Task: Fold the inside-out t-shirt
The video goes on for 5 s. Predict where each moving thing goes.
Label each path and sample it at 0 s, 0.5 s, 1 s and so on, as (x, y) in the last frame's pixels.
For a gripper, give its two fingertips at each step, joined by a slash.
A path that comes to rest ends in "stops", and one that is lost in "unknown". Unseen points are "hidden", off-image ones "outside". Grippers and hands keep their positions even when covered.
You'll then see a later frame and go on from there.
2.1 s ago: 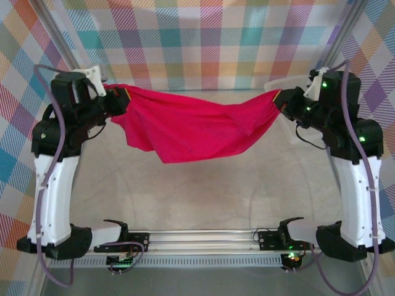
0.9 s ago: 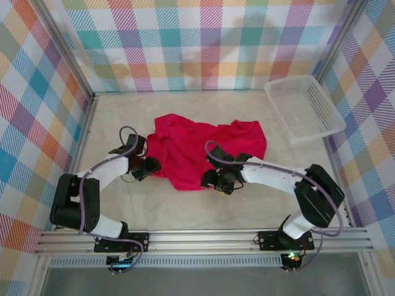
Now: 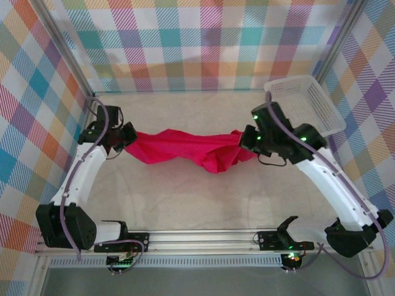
red t-shirt: (196, 149) (207, 165) (206, 169) (206, 168) (206, 167) (206, 170) (207, 171) (207, 171) (207, 171) (212, 164) (213, 166)
robot's left gripper: (131, 137)/(132, 137) (124, 135)/(129, 133) (185, 147)/(196, 146) (219, 167)/(220, 167) (200, 148)/(200, 148) (190, 162)/(190, 162) (193, 161)/(193, 161) (192, 160)/(192, 160) (191, 161)/(191, 161) (196, 155)/(196, 155) (195, 156)/(195, 156)
robot's right gripper: (244, 140)/(244, 140) (243, 129)/(248, 131) (242, 159)/(252, 163) (238, 167)/(248, 174) (234, 164)/(234, 164) (241, 177)/(249, 182) (212, 173)/(214, 173) (212, 166)/(225, 168) (220, 168)/(220, 168) (221, 145)/(221, 145) (235, 144)/(236, 144)

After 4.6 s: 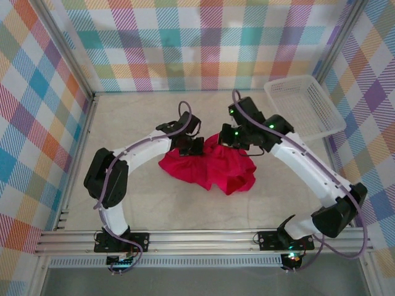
red t-shirt: (213, 163) (212, 167) (212, 168) (212, 168) (212, 165) (211, 158) (211, 159) (211, 159) (212, 157) stops
robot's left gripper: (199, 152)/(199, 152) (193, 157)/(196, 156) (196, 151)/(203, 150) (206, 158)/(211, 157) (210, 148)/(210, 148) (206, 108)/(206, 108) (202, 145)/(212, 142) (209, 159)/(218, 159) (221, 144)/(222, 144) (220, 124)/(220, 124) (216, 131)/(216, 131)
robot's right gripper: (222, 140)/(222, 140) (232, 148)/(235, 150) (231, 153)/(236, 155) (229, 150)/(234, 152) (225, 172)/(235, 178) (238, 163)/(238, 164) (233, 153)/(240, 156) (232, 155)/(239, 159) (230, 158)/(233, 160) (235, 149)/(238, 151) (219, 149)/(224, 152)

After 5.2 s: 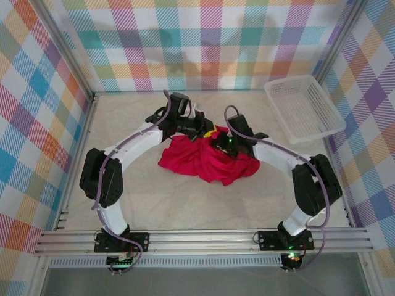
robot's left gripper: (215, 130)/(215, 130) (207, 125)/(207, 125) (204, 132)/(204, 132) (212, 129)/(212, 129) (210, 131)/(211, 131) (208, 130)/(209, 129) (207, 128)/(208, 128) (208, 128)/(208, 128) (205, 126)/(205, 126) (201, 123)/(201, 123) (194, 128)/(195, 127)
robot's right gripper: (213, 144)/(218, 147) (219, 135)/(219, 135) (237, 149)/(237, 149) (229, 146)/(232, 148) (206, 154)/(208, 155) (208, 141)/(216, 145) (207, 139)/(213, 144) (211, 143)/(214, 150) (209, 140)/(212, 146) (215, 137)/(215, 138) (206, 132)/(210, 135)

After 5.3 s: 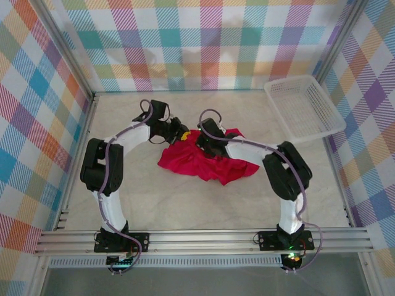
red t-shirt: (209, 157) (209, 155) (207, 153) (207, 154) (207, 155) (207, 155) (207, 155) (207, 155) (209, 152) (201, 156) (201, 156)
robot's left gripper: (189, 134)/(189, 134) (190, 135)/(190, 135) (193, 129)/(193, 129) (202, 141)/(202, 141) (201, 142)/(207, 135) (183, 145)/(189, 138) (182, 152)/(186, 146) (181, 151)/(186, 145) (178, 158)/(181, 154) (164, 160)/(167, 156) (167, 158)/(170, 155)
robot's right gripper: (200, 142)/(202, 144) (207, 128)/(214, 133) (210, 134)/(210, 134) (225, 144)/(225, 144) (221, 143)/(227, 145) (204, 157)/(209, 157) (209, 151)/(215, 150) (216, 155)/(216, 155) (200, 131)/(200, 131) (228, 140)/(232, 141) (225, 148)/(232, 150)

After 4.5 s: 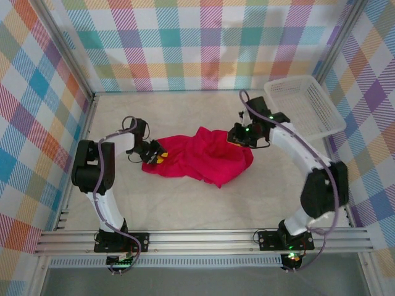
robot's left gripper: (164, 160)/(167, 157) (167, 158)/(170, 155) (168, 160)/(171, 157) (166, 162)/(168, 160) (156, 163)/(158, 161) (141, 154)/(146, 149) (148, 165)/(157, 157) (152, 149)/(159, 144) (156, 144)/(156, 144) (153, 140)/(153, 140) (149, 143)/(156, 137)
robot's right gripper: (228, 141)/(232, 142) (225, 148)/(232, 150) (224, 154)/(232, 156) (229, 148)/(229, 148) (243, 119)/(243, 119) (245, 103)/(249, 105) (240, 152)/(250, 156) (238, 162)/(248, 166) (235, 161)/(245, 165) (234, 157)/(243, 161) (233, 145)/(245, 150)

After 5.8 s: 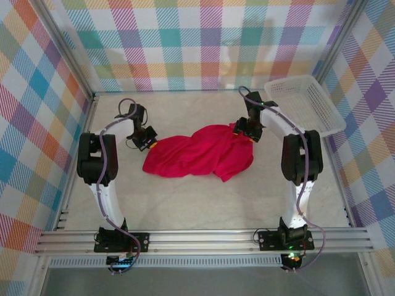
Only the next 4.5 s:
red t-shirt: (202, 151) (200, 129) (198, 106) (191, 120) (188, 142) (188, 155) (188, 157) (188, 160) stops
robot's left gripper: (154, 145)/(155, 145) (146, 123)/(146, 123) (106, 81)/(106, 81) (73, 49)/(73, 49) (127, 94)/(129, 91) (150, 137)/(156, 132) (145, 162)/(149, 158) (148, 157)/(152, 153) (152, 156)/(155, 154) (152, 156)/(155, 154)
robot's right gripper: (238, 133)/(250, 139) (246, 122)/(246, 122) (277, 69)/(277, 69) (294, 53)/(294, 53) (244, 75)/(251, 79) (223, 138)/(234, 141) (237, 181)/(248, 186) (239, 164)/(253, 171) (243, 150)/(244, 151) (232, 140)/(234, 141)

